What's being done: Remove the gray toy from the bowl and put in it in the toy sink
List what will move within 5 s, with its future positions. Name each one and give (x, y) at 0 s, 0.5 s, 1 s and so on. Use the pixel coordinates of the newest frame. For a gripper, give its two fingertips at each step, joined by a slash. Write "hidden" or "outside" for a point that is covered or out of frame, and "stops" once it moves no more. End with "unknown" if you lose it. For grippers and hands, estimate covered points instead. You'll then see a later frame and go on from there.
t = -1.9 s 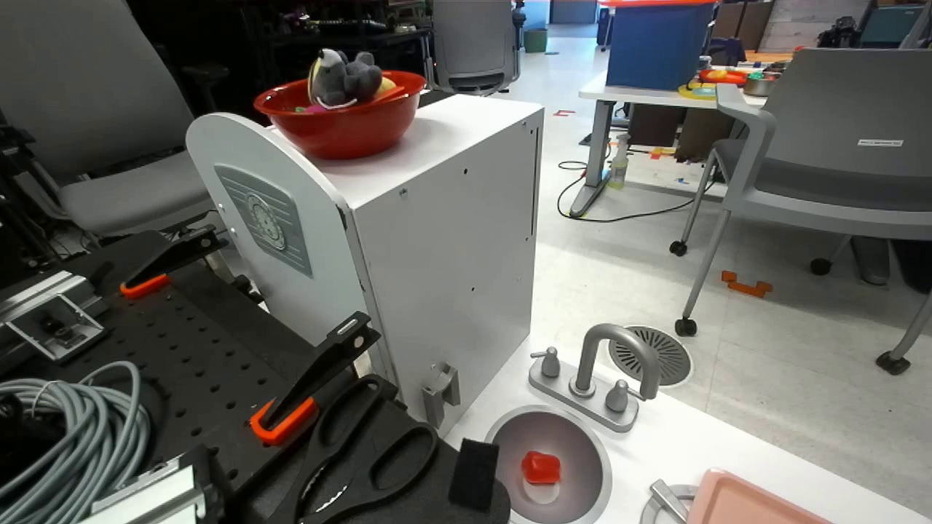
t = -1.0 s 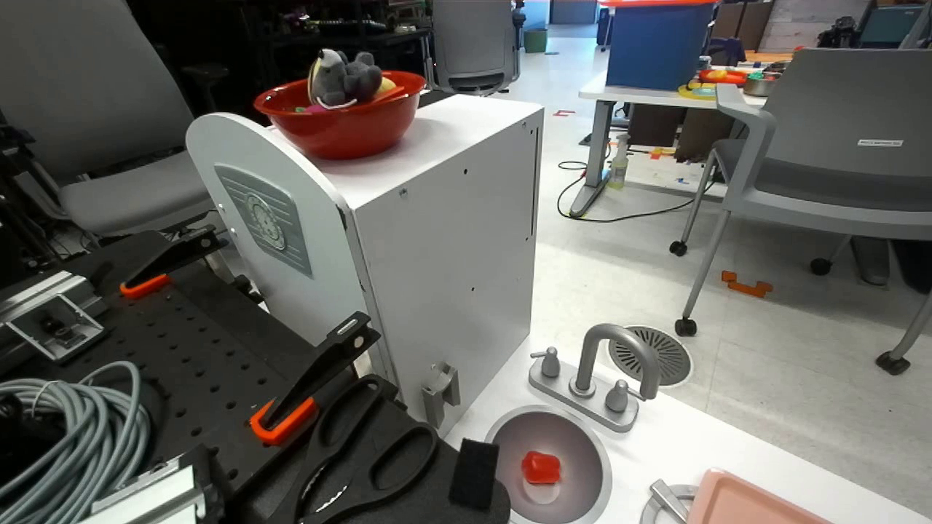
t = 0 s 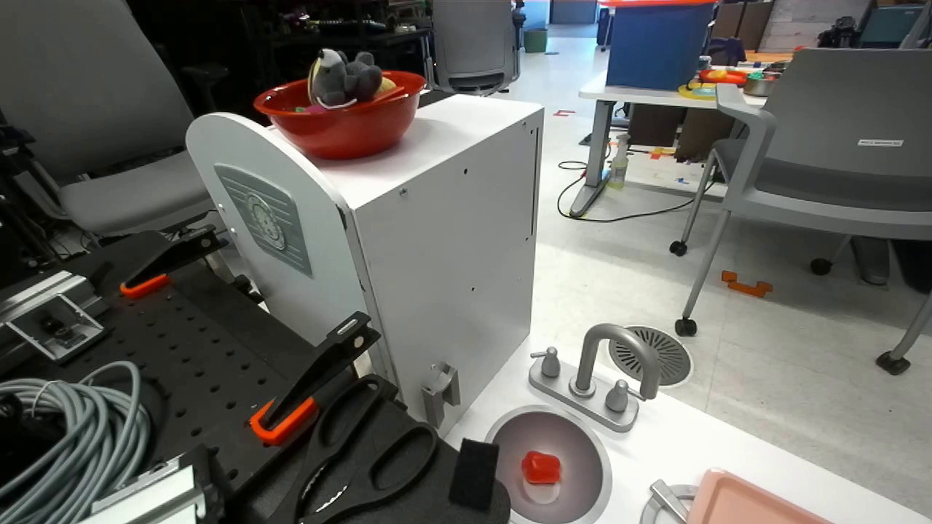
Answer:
robot gripper: outside outside outside outside (309, 41)/(386, 45) (298, 43)/(376, 48) (290, 50)/(367, 59) (296, 71)/(368, 87) (301, 79)/(368, 99) (307, 75)/(378, 84) (308, 70)/(380, 74)

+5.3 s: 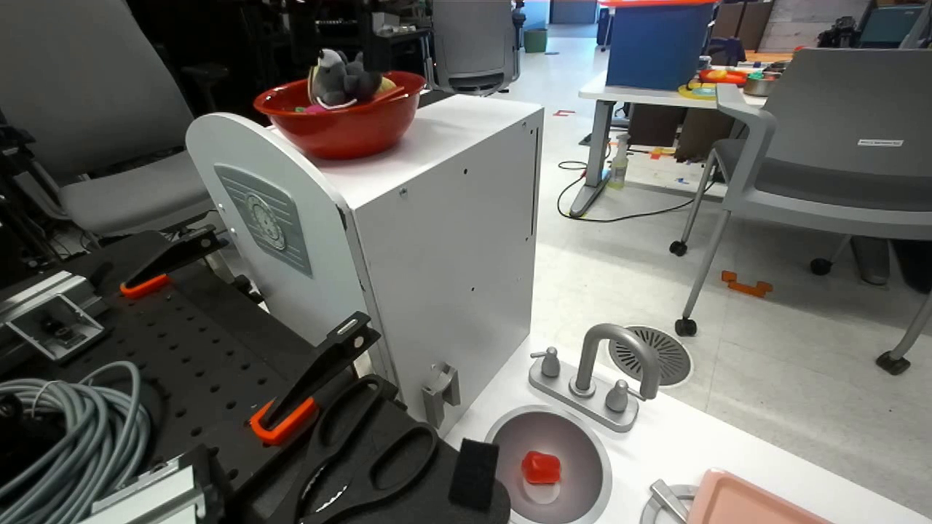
gray plush toy: (345, 79) (345, 79) (356, 80) (368, 81) (374, 49) (379, 26) hidden hidden hidden (568, 22) (565, 197)
robot gripper: (306, 67)/(377, 71) (310, 71)/(378, 75) (323, 80)/(368, 85) (337, 90)/(356, 94) (344, 54)/(360, 57) (348, 28)/(364, 31) outside outside outside outside outside

